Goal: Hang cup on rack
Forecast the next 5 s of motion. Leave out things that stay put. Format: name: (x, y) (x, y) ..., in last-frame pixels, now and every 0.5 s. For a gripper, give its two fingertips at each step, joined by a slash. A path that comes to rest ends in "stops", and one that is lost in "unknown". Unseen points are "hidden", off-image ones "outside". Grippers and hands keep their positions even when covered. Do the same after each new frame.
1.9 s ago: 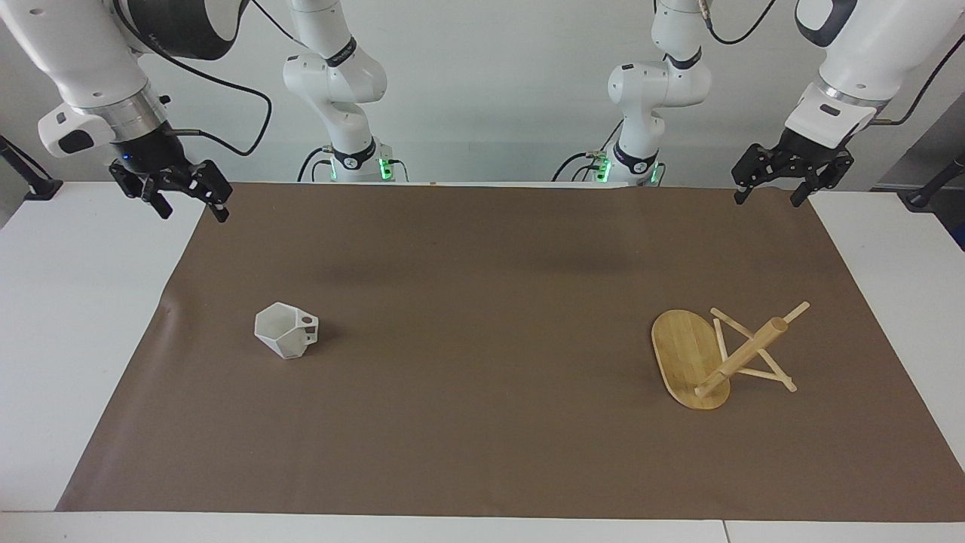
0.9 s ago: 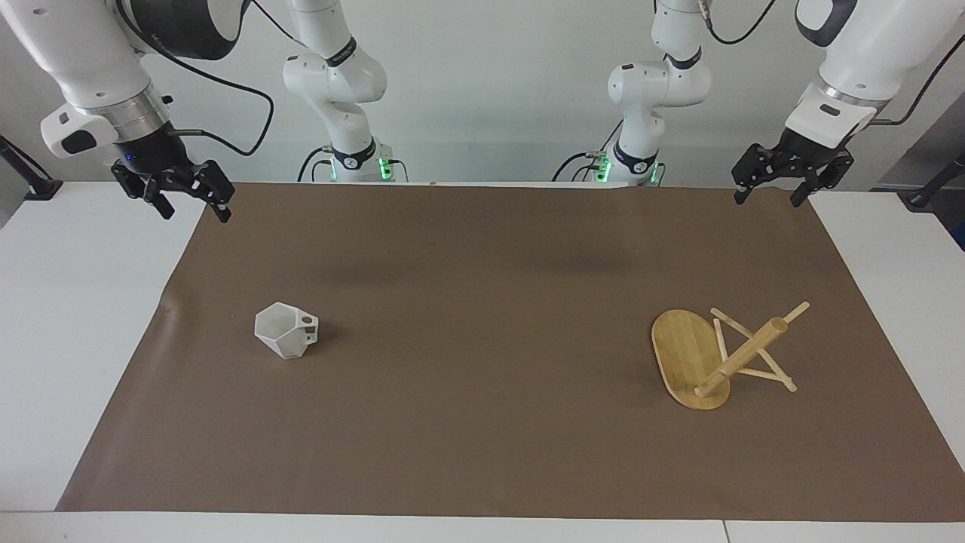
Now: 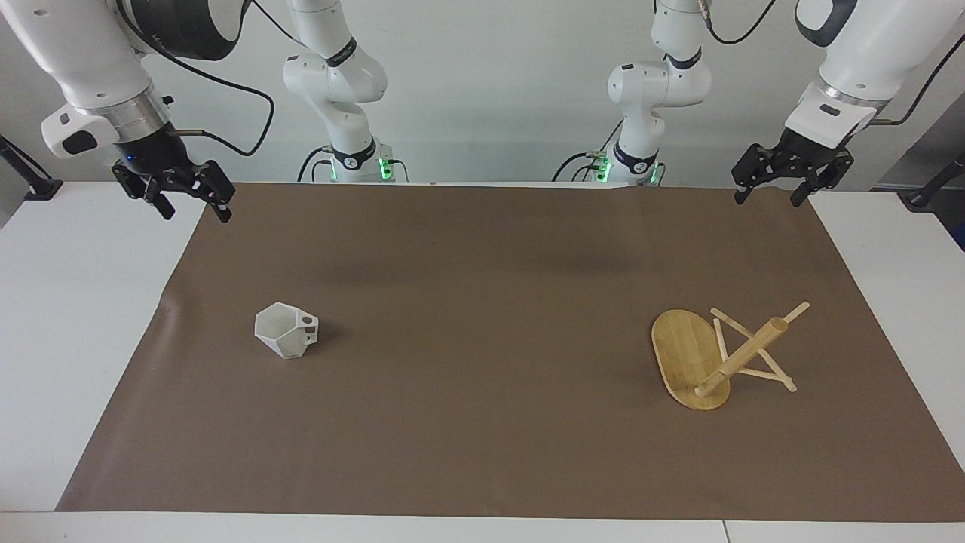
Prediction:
robot's right gripper: (172, 216)/(225, 219) (172, 216)/(225, 219) (173, 217)/(226, 220) (172, 230)/(224, 233) (182, 256)/(232, 259) (203, 297)/(251, 300) (223, 319)/(270, 322) (230, 326)/(275, 328) stops

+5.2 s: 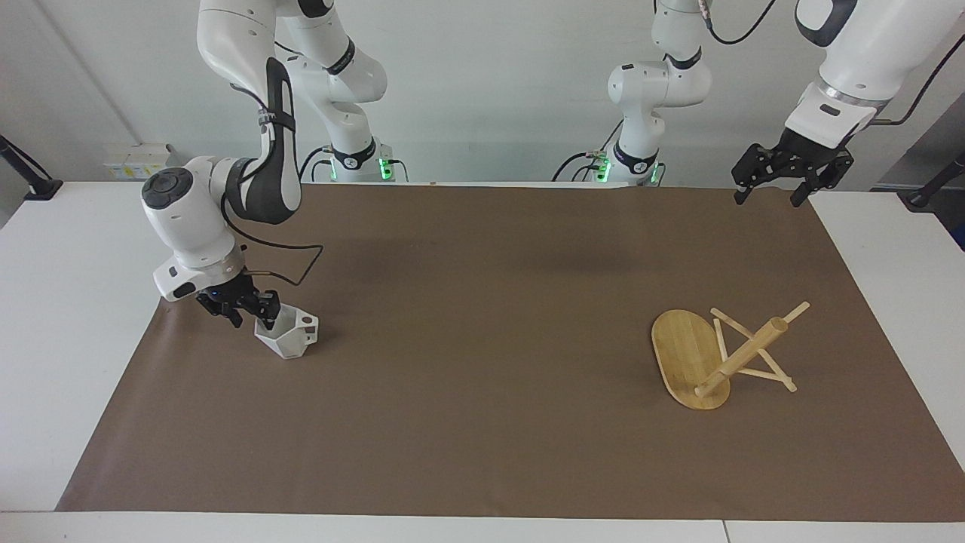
white hexagonal cup: (287, 330) (287, 330) (283, 331) (282, 332) (282, 331) (283, 328) (280, 320) (309, 309) (367, 295) (441, 274) (500, 247)
robot's left gripper: (742, 200)/(795, 202) (742, 200)/(795, 202) (742, 200)/(795, 202) (742, 200)/(795, 202) (742, 200)/(795, 202) (737, 200)/(789, 202) (716, 194)/(765, 193) (653, 188)/(689, 176) (623, 200)/(633, 176) (625, 211)/(620, 180) (628, 245)/(612, 205)
robot's right gripper: (240, 325)/(270, 327) (248, 326)/(269, 328) (256, 327)/(262, 328) (258, 326)/(261, 326) (258, 326)/(261, 326) (258, 323)/(261, 323) (253, 315)/(256, 315) (278, 303)/(280, 303) (341, 293)/(343, 293) (408, 277)/(410, 277) (471, 246)/(473, 245)

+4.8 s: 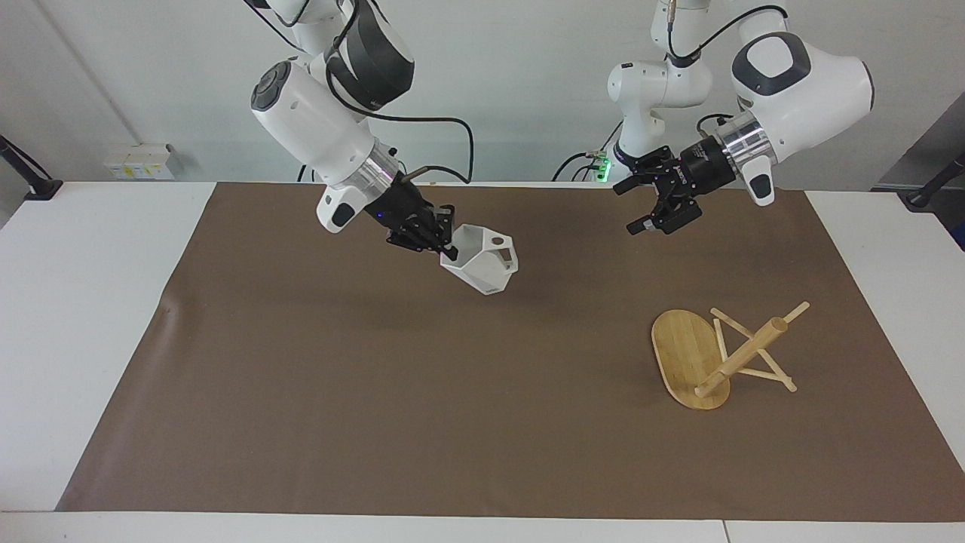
white hexagonal cup: (481, 259) (519, 237) (549, 226) (562, 222) (561, 222) (562, 223) (573, 234) (598, 264) (627, 296) (654, 308) (674, 316)
robot's left gripper: (632, 226)/(620, 190) (618, 263)/(601, 222) (583, 260)/(568, 219) (579, 259)/(565, 218) (572, 256)/(562, 225) (573, 257)/(563, 226) (582, 263)/(571, 232) (615, 285)/(596, 255) (644, 307)/(617, 281) (671, 316)/(640, 294) (689, 321)/(656, 301)
robot's right gripper: (449, 260)/(451, 259) (491, 236)/(493, 235) (531, 223)/(534, 222) (531, 223)/(534, 222) (530, 224)/(532, 223) (512, 228)/(545, 214) (504, 229)/(546, 211) (487, 239)/(531, 223) (444, 262)/(492, 245) (404, 279)/(453, 259) (351, 296)/(401, 272)

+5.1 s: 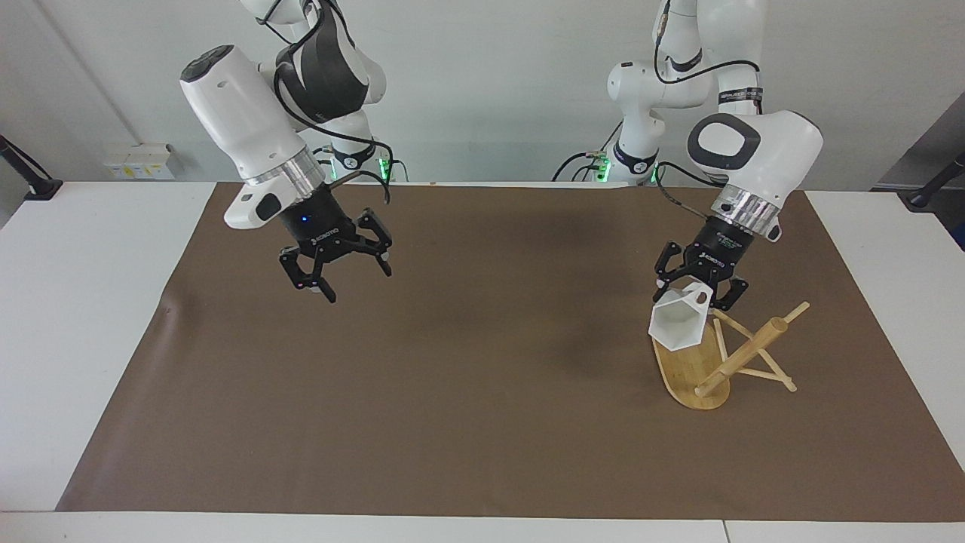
white hexagonal cup: (678, 318) (685, 325) (690, 328) (697, 331) (706, 335) (712, 340) (712, 346) (718, 347) stops
robot's left gripper: (692, 322)/(658, 302) (699, 328)/(664, 310) (699, 331)/(664, 315) (703, 332)/(668, 317) (711, 335)/(676, 322) (715, 338)/(680, 327) (726, 337)/(682, 324) (736, 337)/(690, 323) (769, 327)/(717, 311) (801, 304)/(744, 280) (806, 291)/(762, 260)
robot's right gripper: (337, 299)/(388, 275) (283, 296)/(338, 276) (230, 287)/(287, 272) (211, 273)/(266, 260) (199, 250)/(254, 242) (197, 232)/(251, 227) (199, 220)/(252, 217) (201, 211)/(253, 212) stops

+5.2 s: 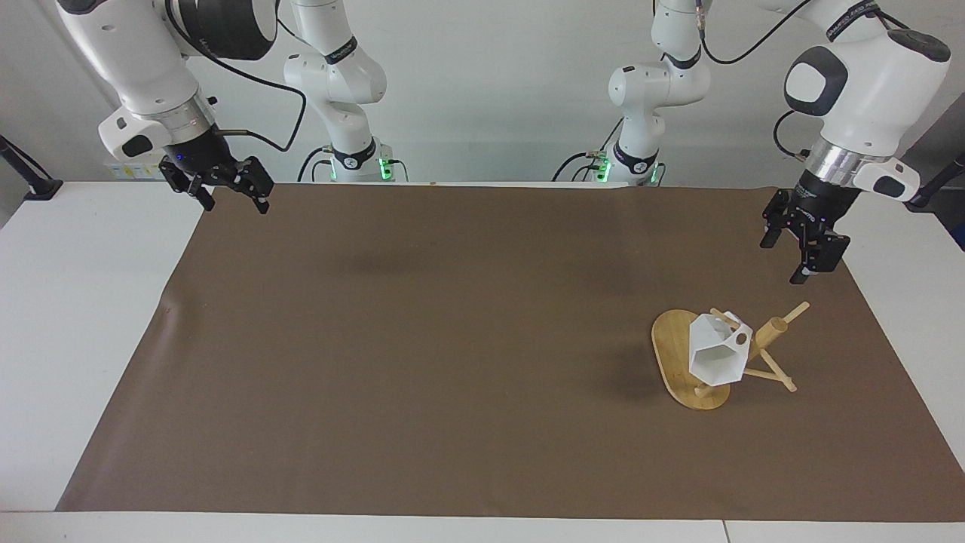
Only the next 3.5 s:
robot's left gripper: (799, 283)/(767, 250) (774, 270)/(787, 246) (764, 240)/(810, 232) (760, 201)/(813, 198) (750, 203)/(802, 200) (748, 196)/(799, 195) stops

